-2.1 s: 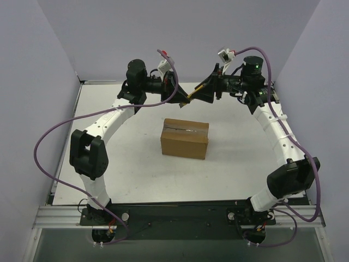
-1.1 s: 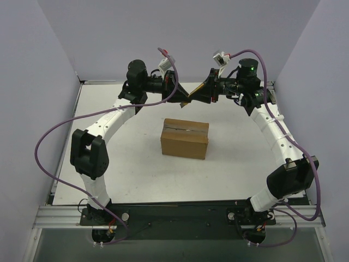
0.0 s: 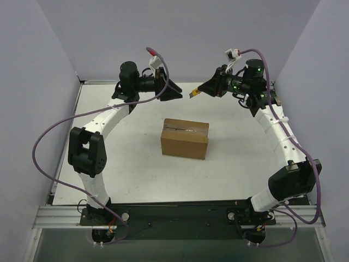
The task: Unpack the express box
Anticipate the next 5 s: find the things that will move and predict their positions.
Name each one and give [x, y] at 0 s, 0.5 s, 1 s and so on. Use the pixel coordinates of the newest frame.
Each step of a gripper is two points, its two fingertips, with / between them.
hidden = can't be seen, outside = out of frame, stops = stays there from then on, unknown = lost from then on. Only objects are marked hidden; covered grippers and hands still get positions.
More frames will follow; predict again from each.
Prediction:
yellow utility knife: [204, 87] [199, 89] [197, 90] [199, 90] [224, 93] [240, 110] [237, 124] [236, 128] [232, 123] [226, 118] [224, 118]
robot's left gripper: [182, 91]/[183, 95] [190, 94]/[190, 101] [191, 101]/[191, 101] [191, 101]/[191, 101] [185, 95]/[186, 99] [202, 129]/[200, 150] [203, 124]/[201, 142] [201, 123]/[203, 141] [201, 122]/[204, 140] stops
robot's right gripper: [198, 88]/[200, 87] [192, 92]/[194, 90] [190, 94]/[192, 91] [191, 93]/[193, 92] [208, 87]/[211, 87] [240, 117]/[242, 119] [233, 129]/[234, 131] [235, 123]/[236, 126] [230, 120]/[230, 122] [221, 115]/[222, 118] [221, 115]/[221, 117]

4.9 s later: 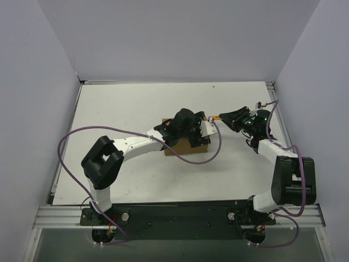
yellow utility knife: [224, 118] [225, 118] [225, 117] [222, 116] [221, 117] [224, 117] [226, 118] [231, 122] [229, 132] [219, 139] [205, 122]
robot's left gripper: [201, 122]/[205, 139] [202, 121]/[206, 138] [202, 121]/[206, 137] [202, 121]/[207, 137] [202, 121]/[207, 137] [205, 120]/[210, 135] [205, 119]/[211, 134] [202, 116]/[208, 130] [205, 115]/[211, 131] [175, 92]/[175, 92] [170, 127]/[170, 127]
robot's right gripper: [221, 115]/[221, 117] [219, 116]/[220, 118] [224, 115]/[224, 117] [220, 114]/[220, 116] [218, 114]/[219, 117] [222, 115]/[223, 118] [224, 117]/[225, 119] [224, 121]/[225, 123] [232, 125]/[234, 126] [212, 144]/[214, 143] [207, 120]/[210, 119]

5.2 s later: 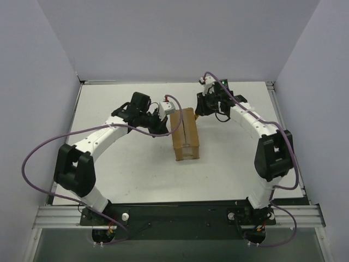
yellow utility knife: [199, 111] [208, 106] [222, 128] [231, 128] [234, 121] [229, 119] [224, 118] [223, 117] stops
robot's left gripper: [169, 134]/[169, 134] [161, 133]/[162, 139] [181, 127]/[178, 144] [205, 132]/[201, 148] [202, 119]/[204, 136] [194, 125]/[196, 141] stops
robot's right gripper: [195, 113]/[198, 111] [191, 108]/[194, 107] [223, 127]/[226, 128] [228, 132]/[231, 133] [231, 115]/[233, 117] [224, 110]/[225, 112] [220, 115]/[221, 117] [220, 115]/[221, 118] [220, 116]/[221, 118] [220, 115]/[221, 117] [218, 116]/[219, 118]

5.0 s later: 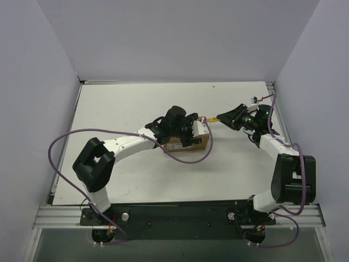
brown cardboard box: [185, 134] [183, 133] [183, 133] [183, 133] [183, 132] [185, 130] [187, 130] [188, 130] [189, 129] [187, 126] [176, 123]
robot's left gripper: [195, 125]/[197, 140] [192, 122]/[194, 137] [192, 122]/[194, 137] [192, 123]/[195, 137] [193, 122]/[195, 136] [194, 121]/[197, 133] [195, 122]/[199, 133] [196, 122]/[201, 132] [197, 120]/[202, 130] [195, 116]/[200, 125] [184, 109]/[191, 118]
robot's right gripper: [218, 116]/[219, 119] [221, 116]/[222, 118] [218, 112]/[219, 114] [215, 113]/[216, 115] [215, 113]/[216, 115] [217, 113]/[218, 115] [219, 113]/[220, 115] [220, 114]/[221, 116] [220, 115]/[222, 117] [218, 118]/[220, 120] [220, 126]/[221, 128]

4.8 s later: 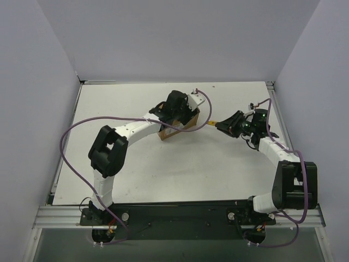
brown cardboard box: [178, 121] [175, 127] [180, 132] [180, 132] [180, 131] [180, 131] [180, 130] [181, 132] [183, 134] [184, 142] [186, 145]
yellow utility knife: [221, 125] [231, 120] hidden [237, 175] stops
robot's left gripper: [184, 108]/[191, 117] [182, 116]/[187, 128] [182, 119]/[186, 137] [175, 113]/[179, 130] [172, 109]/[175, 125] [173, 107]/[176, 123] [178, 114]/[178, 120] [177, 109]/[177, 109] [181, 118]/[181, 118] [182, 125]/[182, 125] [182, 125]/[182, 125]
robot's right gripper: [216, 125]/[218, 127] [226, 125]/[229, 124] [227, 166]/[235, 154] [219, 155]/[233, 142] [199, 123]/[213, 121] [191, 126]/[204, 127] [191, 126]/[203, 127] [197, 126]/[209, 125] [189, 139]/[192, 122] [188, 150]/[188, 134] [187, 154]/[187, 143]

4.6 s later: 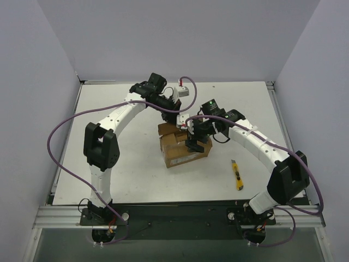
brown cardboard box: [184, 144] [187, 145] [189, 147] [192, 148] [193, 148] [193, 148] [193, 148] [194, 150] stops
robot's left gripper: [182, 125]/[182, 125] [182, 125]/[182, 125] [184, 125]/[184, 125] [190, 130]/[190, 130] [190, 130]/[190, 130] [190, 128]/[190, 128] [192, 128]/[192, 128] [192, 132]/[192, 132] [192, 135]/[192, 135] [191, 133]/[191, 133] [190, 131]/[190, 131]
robot's right gripper: [188, 151]/[188, 135] [188, 154]/[188, 144] [202, 178]/[201, 167] [193, 138]/[194, 132] [193, 150]/[193, 144] [196, 167]/[196, 154] [194, 160]/[194, 157] [198, 140]/[200, 130] [196, 146]/[197, 133] [193, 146]/[193, 133] [192, 145]/[192, 133]

